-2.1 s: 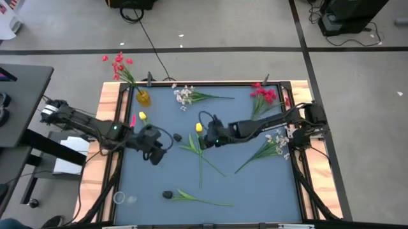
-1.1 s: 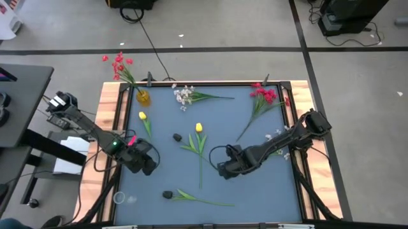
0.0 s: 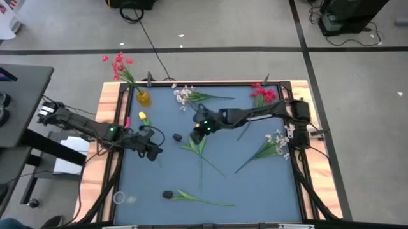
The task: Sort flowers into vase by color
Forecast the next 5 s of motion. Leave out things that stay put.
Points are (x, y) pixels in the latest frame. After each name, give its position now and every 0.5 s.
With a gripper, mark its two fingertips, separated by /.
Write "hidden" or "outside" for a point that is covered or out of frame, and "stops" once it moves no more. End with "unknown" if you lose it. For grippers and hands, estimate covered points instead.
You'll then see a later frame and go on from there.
black tulip: (195, 151) (195, 151) (195, 150) (197, 147) (196, 142) (189, 135) (178, 128) (174, 123) (171, 117) (165, 106) (153, 87)
yellow tulip: (200, 149) (200, 149) (200, 148) (202, 145) (206, 138) (210, 138) (212, 141) stops
robot's left gripper: (158, 147)/(163, 151) (156, 151)/(160, 156) (155, 153)/(159, 158) (155, 153)/(159, 158) (157, 150)/(160, 155) (162, 148)/(164, 154) (170, 140)/(172, 147) (173, 121)/(175, 127) (173, 115)/(173, 117) (169, 109)/(170, 109) (156, 85)/(156, 85)
robot's right gripper: (190, 135)/(193, 132) (180, 145)/(182, 140) (181, 143)/(183, 139) (183, 142)/(184, 140) (180, 136)/(180, 135) (173, 123)/(173, 122) (163, 114)/(163, 113) (159, 103)/(159, 102) (157, 101)/(157, 100) (157, 101)/(158, 99) (169, 89)/(171, 84)

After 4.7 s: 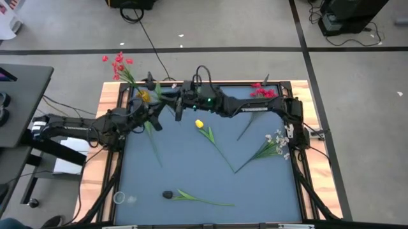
black tulip: (163, 99) (147, 79) (135, 70) (128, 67) (128, 70) (126, 74) (125, 78) (125, 81) (123, 84) stops
robot's left gripper: (166, 101)/(166, 101) (149, 79)/(150, 79) (138, 72)/(138, 72) (128, 70)/(129, 70) (131, 75)/(131, 75) (129, 81)/(130, 81) (132, 83)/(137, 82) (128, 90)/(132, 90) (124, 89)/(129, 88) (118, 83)/(123, 83) (121, 69)/(129, 72)
robot's right gripper: (160, 98)/(161, 93) (172, 89)/(175, 84) (178, 85)/(180, 81) (179, 85)/(181, 81) (179, 86)/(181, 81) (180, 88)/(182, 83) (179, 91)/(182, 86) (180, 98)/(183, 94) (185, 104)/(189, 101) (185, 114)/(190, 111) (184, 120)/(189, 117)

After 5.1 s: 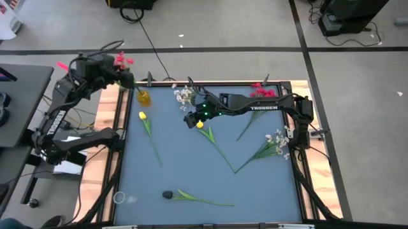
black tulip: (191, 198) (191, 198) (191, 198) (191, 198) (191, 198) (191, 196) (192, 189) (189, 167) (184, 139) (177, 124) (177, 117)
robot's left gripper: (120, 66)/(128, 69) (144, 80)/(150, 84) (169, 116)/(172, 122) (172, 144)/(173, 152) (164, 165)/(163, 172) (164, 162)/(164, 168) (164, 162)/(164, 168) (164, 160)/(164, 166) (167, 141)/(168, 146) (168, 127)/(170, 132) (170, 116)/(172, 120)
robot's right gripper: (184, 120)/(189, 117) (185, 126)/(191, 123) (192, 157)/(198, 152) (195, 192)/(196, 183) (194, 204)/(194, 195) (195, 200)/(195, 194) (198, 192)/(198, 190) (191, 168)/(192, 167) (183, 143)/(183, 143) (178, 127)/(178, 127) (179, 120)/(179, 120)

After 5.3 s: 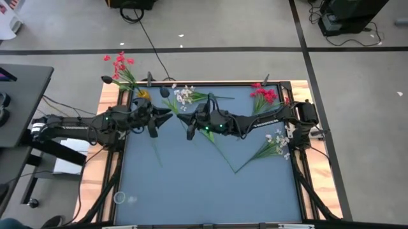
black tulip: (177, 113) (177, 109) (177, 109) (175, 108) (174, 109) (170, 109) (166, 107) (160, 98) (148, 86) (134, 77) (129, 74)
robot's left gripper: (171, 110)/(172, 114) (171, 103)/(172, 105) (171, 102)/(172, 103) (170, 100)/(172, 105) (172, 103)/(172, 103) (170, 105)/(170, 105) (164, 103)/(164, 103) (158, 95)/(158, 95) (141, 78)/(141, 78) (124, 60)/(124, 60) (126, 63)/(126, 63)
robot's right gripper: (178, 115)/(178, 115) (178, 112)/(178, 112) (178, 109)/(178, 109) (177, 110)/(177, 110) (177, 114)/(177, 114) (179, 116)/(180, 113) (189, 109)/(191, 105) (199, 114)/(201, 111) (200, 114)/(201, 111) (202, 104)/(204, 102) (202, 104)/(204, 102)

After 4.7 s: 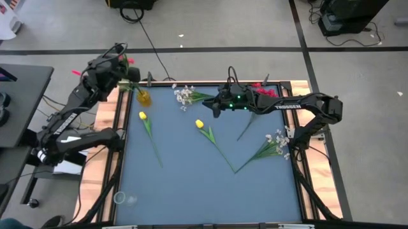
black tulip: (129, 74) (129, 74) (130, 77) (126, 81) stops
robot's left gripper: (125, 60)/(125, 60) (128, 68)/(128, 68) (130, 73)/(131, 73) (119, 69)/(127, 69) (118, 69)/(128, 70) (121, 71)/(131, 72) (121, 68)/(131, 70) (122, 64)/(133, 68) (141, 66)/(151, 72) (162, 76)/(171, 84) (179, 92)/(186, 101)
robot's right gripper: (202, 103)/(204, 101) (202, 105)/(204, 103) (205, 110)/(207, 107) (212, 115)/(216, 113) (212, 116)/(217, 114) (212, 116)/(217, 114) (215, 114)/(221, 113) (222, 116)/(228, 116) (225, 118)/(231, 117) (229, 120)/(236, 120) (242, 121)/(250, 121)

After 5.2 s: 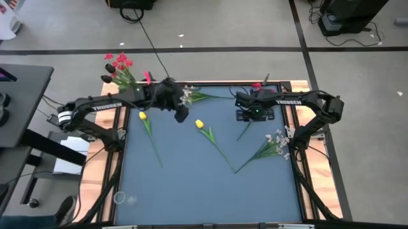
red flower bunch: (261, 106) (261, 106) (261, 106) (261, 106) (260, 105) (254, 105) (231, 94) (208, 89) (196, 90) (186, 92) (169, 86)
robot's left gripper: (182, 102)/(188, 109) (178, 117)/(184, 123) (177, 125)/(183, 130) (179, 124)/(185, 129) (179, 119)/(185, 123) (179, 117)/(185, 121) (186, 116)/(190, 121) (190, 112)/(193, 118) (192, 108)/(194, 114) (191, 102)/(193, 107) (182, 95)/(182, 96)
robot's right gripper: (248, 121)/(256, 121) (251, 127)/(259, 127) (250, 123)/(257, 124) (250, 117)/(258, 119) (253, 118)/(258, 121) (252, 119)/(254, 120) (233, 111)/(233, 111) (211, 107)/(212, 107) (198, 110)/(198, 109) (193, 113)/(193, 112) (195, 106)/(197, 102)

